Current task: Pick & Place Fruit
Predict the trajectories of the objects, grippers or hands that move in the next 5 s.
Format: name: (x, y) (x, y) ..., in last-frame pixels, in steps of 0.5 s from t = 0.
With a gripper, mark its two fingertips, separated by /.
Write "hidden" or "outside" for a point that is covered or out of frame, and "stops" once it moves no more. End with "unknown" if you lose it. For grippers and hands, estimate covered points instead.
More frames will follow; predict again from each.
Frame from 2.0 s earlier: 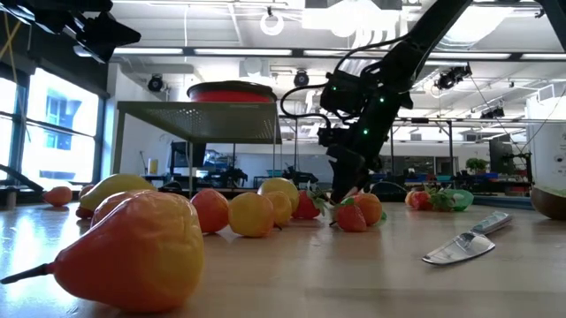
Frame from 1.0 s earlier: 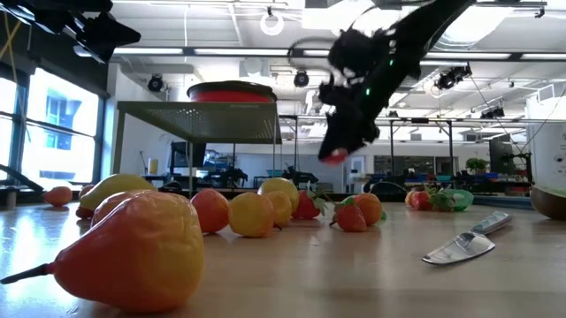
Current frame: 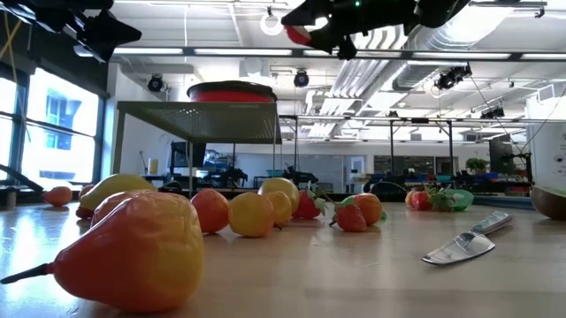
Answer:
red and white fruit slice: (297, 33) (292, 34) (287, 12) (268, 28) (256, 62) hidden hidden hidden hidden hidden hidden
robot's left gripper: (142, 33)/(116, 2) (160, 31)/(155, 4) (163, 25)/outside (163, 23)/outside (163, 23)/outside (163, 23)/outside (162, 27)/outside (162, 30)/(159, 3) stops
robot's right gripper: (282, 23)/(293, 39) (276, 24)/(287, 39) outside/(283, 15) (251, 15)/(262, 29) (241, 61)/(254, 69) (241, 68)/(258, 77) (262, 28)/(272, 40) (320, 25)/(324, 36) (358, 71)/(358, 72) (383, 72)/(383, 73) (389, 66)/(389, 66)

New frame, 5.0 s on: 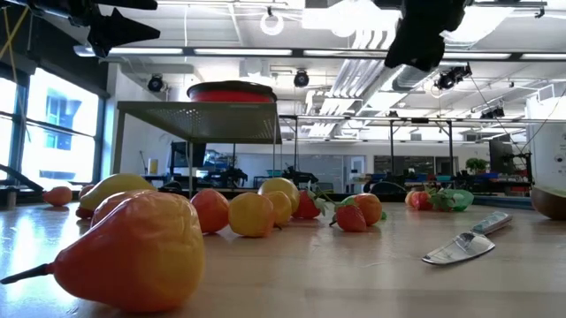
robot's right gripper: (389, 66)/(389, 66) (383, 82)/(383, 82) (492, 120)/(493, 120) (492, 120)/(492, 120) (456, 115)/(456, 115) (454, 116)/(453, 120) (460, 116)/(457, 123) (522, 169)/(517, 165) (561, 201)/(551, 189) (564, 215)/(555, 204) (564, 215)/(555, 204)

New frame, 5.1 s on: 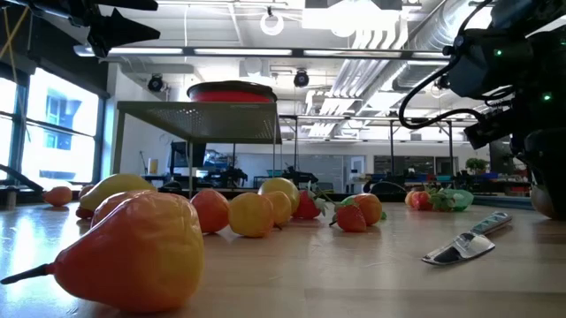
brown kiwi half: (552, 202) (544, 199) (536, 196) (476, 154) (381, 87) (329, 49) (306, 43) (286, 40) (275, 50) (263, 59) (254, 67)
robot's left gripper: (161, 33)/(159, 6) (161, 33)/(159, 6) (161, 33)/(159, 6) (161, 33)/(159, 6) (161, 33)/(159, 6) (160, 36)/(158, 12) (161, 35)/(159, 19) (160, 36)/(160, 22) (160, 36)/(160, 22) (160, 38)/(160, 17) (164, 18)/outside
robot's right gripper: (564, 214)/(555, 205) (559, 213)/(552, 206) (551, 213)/(547, 207) (474, 164)/(472, 166) (370, 89)/(375, 95) (317, 47)/(326, 55) (285, 34)/(296, 44) (265, 26)/(275, 38) (243, 54)/(254, 62) (242, 60)/(253, 69) (244, 62)/(255, 70)

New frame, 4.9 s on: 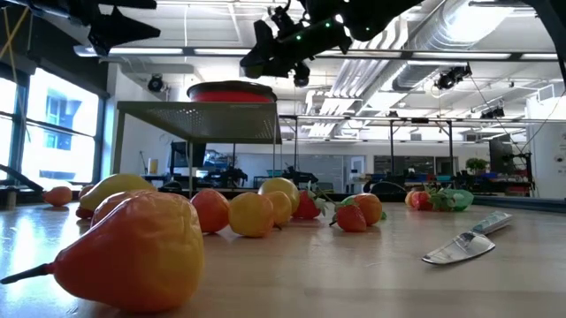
robot's left gripper: (162, 28)/(159, 2) (163, 21)/outside (164, 19)/outside (164, 11)/outside (162, 23)/(155, 1) (164, 15)/outside stops
robot's right gripper: (244, 62)/(255, 70) (243, 64)/(256, 73) (247, 29)/(259, 43) outside/(292, 2) outside (354, 8)/(354, 8) (397, 78)/(397, 78) (440, 129)/(440, 129) (433, 143)/(432, 144) (419, 142)/(417, 145) (398, 135)/(396, 141)

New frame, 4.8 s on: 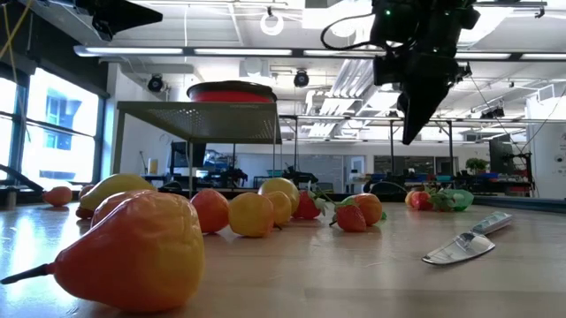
red strawberry with leaves: (440, 201) (440, 201) (440, 201) (440, 201) (440, 201) (440, 201) (442, 202) (448, 202) (454, 202) (435, 185) (381, 129)
robot's right gripper: (409, 139)/(407, 144) (388, 132)/(388, 138) (418, 140)/(417, 144) (437, 151)/(435, 152) (448, 176)/(439, 173) (439, 191)/(431, 186) (437, 201)/(430, 193) (439, 200)/(434, 196) (437, 198)/(437, 198) (418, 181)/(418, 181) (366, 117)/(366, 117)

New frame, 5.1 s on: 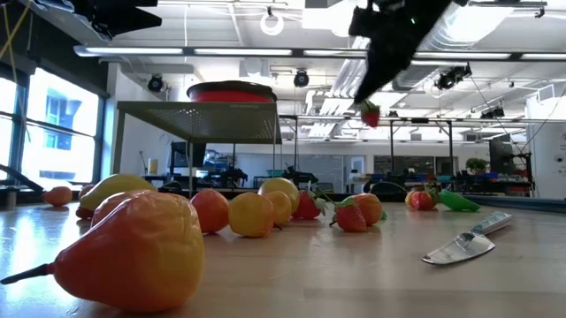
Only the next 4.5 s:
red strawberry with leaves: (370, 115) (324, 52) (307, 31) (296, 19) (281, 17) (275, 14) (264, 19) (257, 19) stops
robot's left gripper: (163, 20)/(159, 1) (163, 20)/(159, 1) (163, 19)/outside (170, 6)/outside (198, 20)/outside (233, 34)/(230, 13) (261, 34)/(258, 14) (269, 23)/(266, 2) (270, 22)/(265, 1) (269, 18)/(266, 4)
robot's right gripper: (356, 101)/(356, 101) (316, 34)/(316, 34) (302, 12)/(302, 12) (298, 2)/(298, 2) outside outside outside outside stops

